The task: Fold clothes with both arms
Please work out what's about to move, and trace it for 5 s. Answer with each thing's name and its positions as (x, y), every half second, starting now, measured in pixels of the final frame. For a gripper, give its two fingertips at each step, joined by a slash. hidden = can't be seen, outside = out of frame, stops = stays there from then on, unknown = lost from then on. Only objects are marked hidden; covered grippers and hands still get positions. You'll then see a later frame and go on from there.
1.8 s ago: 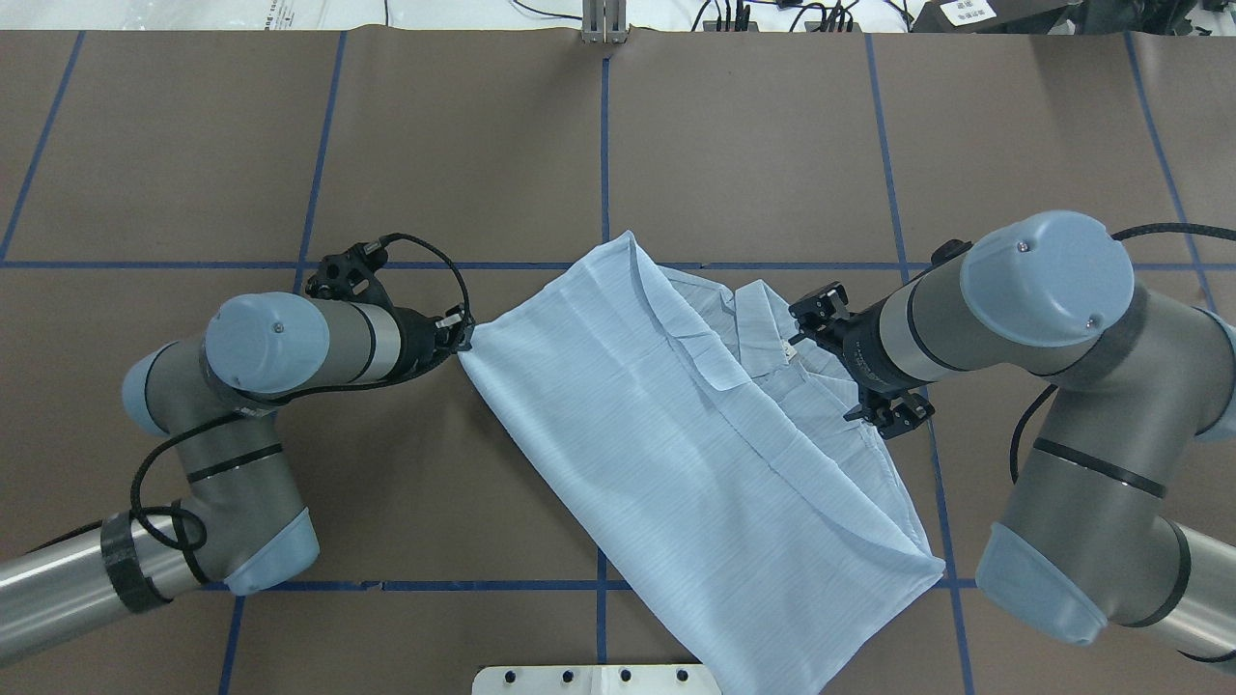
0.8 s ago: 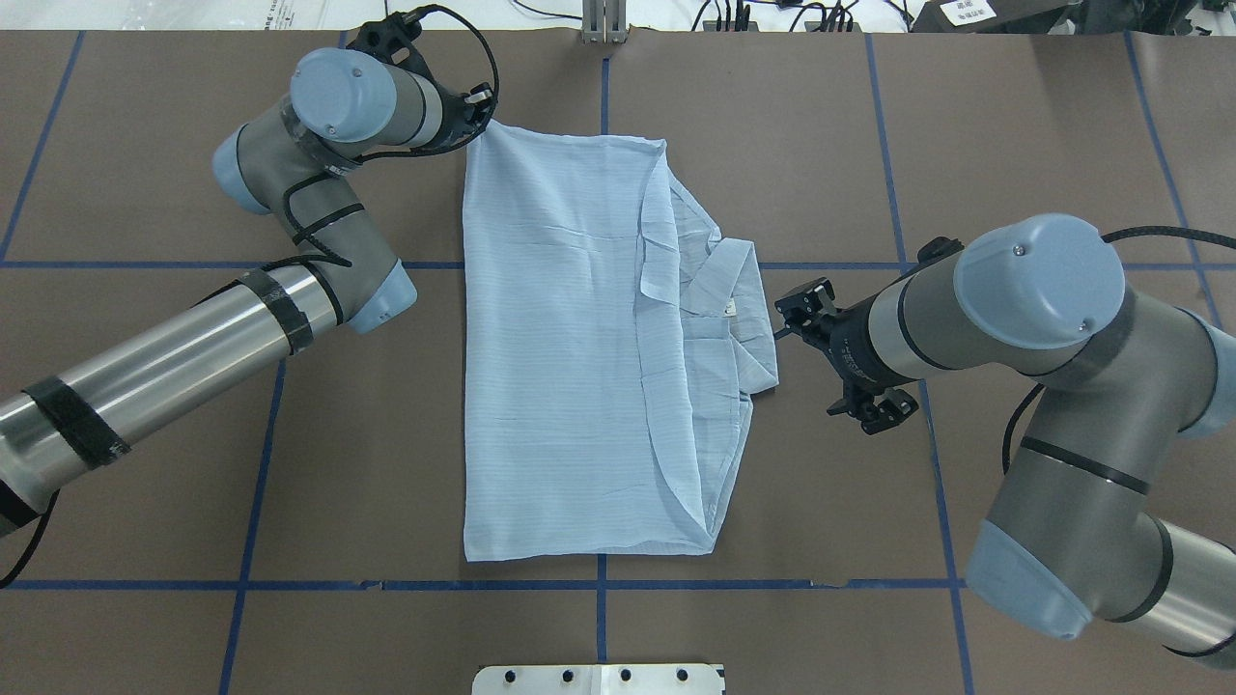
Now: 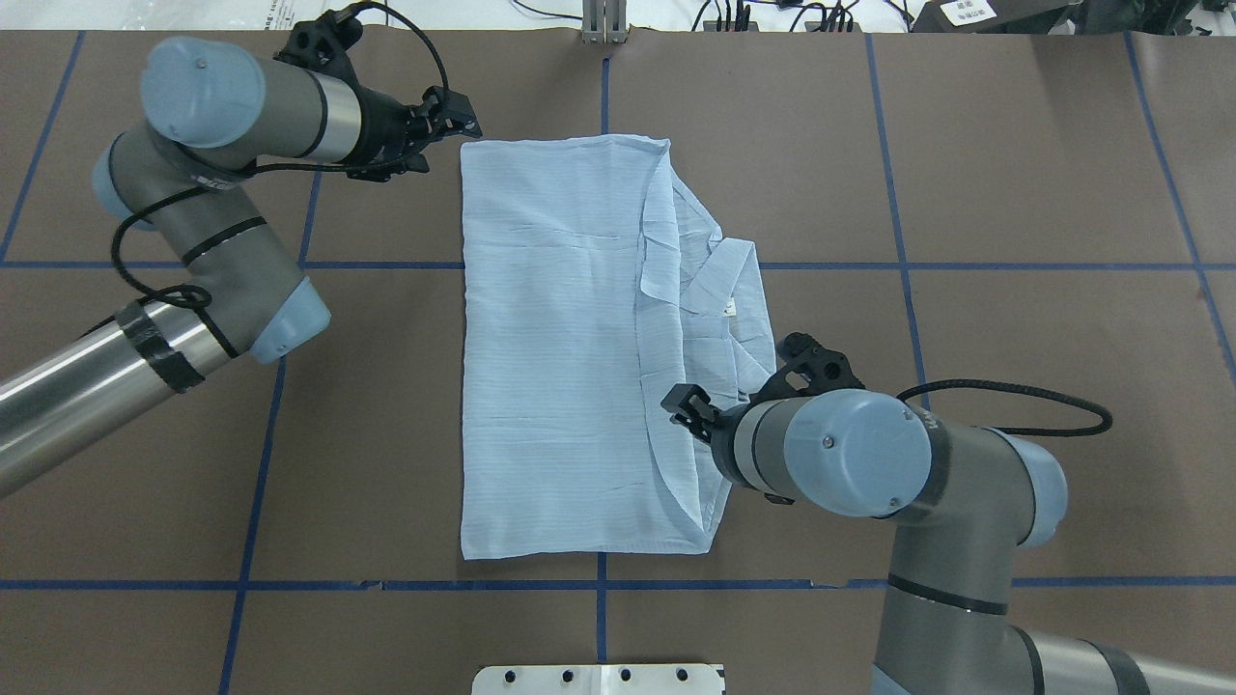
robot's left gripper: (430, 162)/(474, 133) (388, 172)/(443, 135) (376, 182)/(431, 145) (375, 182)/(430, 144) (376, 178)/(431, 138) (370, 172)/(425, 131) (343, 172)/(398, 131) (316, 173)/(371, 130) stops
robot's right gripper: (679, 419)/(738, 469) (639, 490)/(716, 493) (666, 511)/(734, 479) (674, 482)/(738, 446) (775, 454)/(838, 415) (808, 454)/(873, 415) (711, 425)/(778, 393) (662, 408)/(729, 380) (699, 391)/(762, 362) (813, 382)/(876, 347) (789, 390)/(862, 377)

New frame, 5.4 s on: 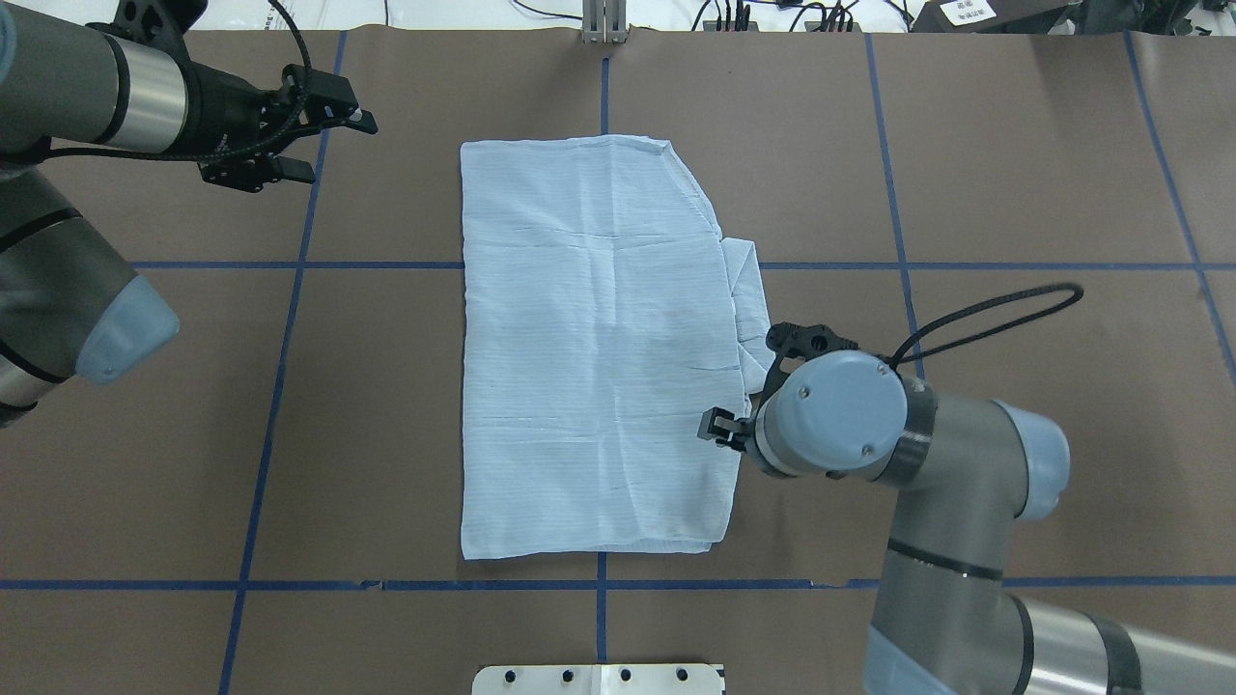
robot's left gripper: (317, 172)/(373, 128) (316, 173)/(373, 129) (316, 171)/(372, 126) (315, 170)/(372, 125) (315, 168)/(371, 124) (314, 168)/(370, 123) (313, 187)/(369, 140) (377, 349)/(440, 305) (418, 474)/(484, 428) (431, 535)/(493, 493) (438, 550)/(494, 514)
robot's right gripper: (729, 435)/(802, 455) (682, 490)/(730, 547) (675, 504)/(709, 566) (676, 509)/(709, 568) (680, 516)/(700, 552) (686, 516)/(686, 517) stops

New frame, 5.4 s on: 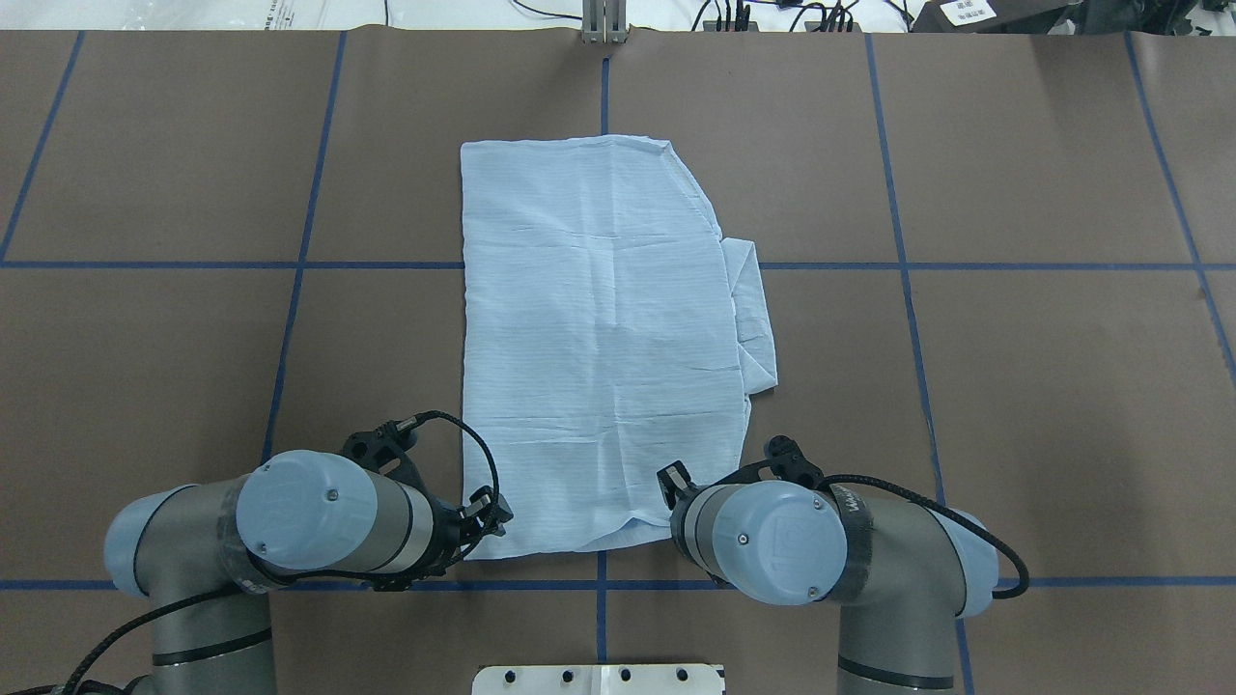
light blue shirt: (603, 347) (603, 347) (603, 350) (611, 376) (618, 393) (615, 360) (611, 339) (608, 319) (606, 299) (605, 288) (605, 288)
robot's left gripper: (444, 561)/(498, 526) (451, 564)/(498, 534) (482, 549)/(483, 548) (496, 543)/(496, 543) (498, 568)/(498, 568) (482, 500)/(482, 500) (469, 322)/(469, 321) (478, 235)/(478, 235) (477, 195)/(478, 195) (479, 172)/(483, 169) (430, 142)/(466, 118)
robot's right gripper: (680, 518)/(680, 518) (680, 518)/(680, 518) (678, 518)/(678, 519) (676, 526)/(676, 527) (706, 587)/(706, 587) (723, 492)/(724, 493) (707, 335)/(707, 336) (676, 251)/(676, 251) (668, 210)/(669, 211) (661, 182)/(681, 202) (699, 136)/(751, 177)

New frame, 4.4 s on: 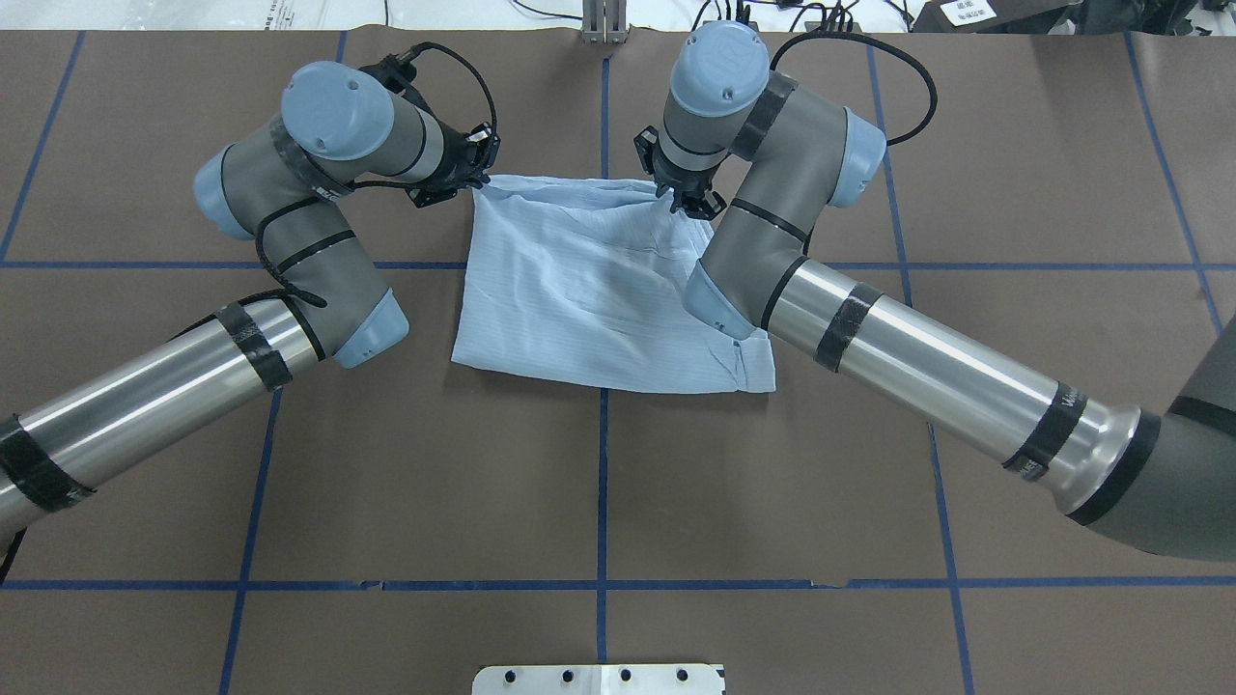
robot's left gripper: (482, 178)/(483, 177) (440, 145)/(475, 119) (328, 156)/(370, 144) (97, 141)/(159, 156) outside outside outside outside outside outside outside
robot's right gripper: (666, 194)/(674, 203) (680, 140)/(727, 181) (812, 133)/(871, 168) (1034, 144)/(1104, 161) (1207, 178)/outside outside outside outside outside stops

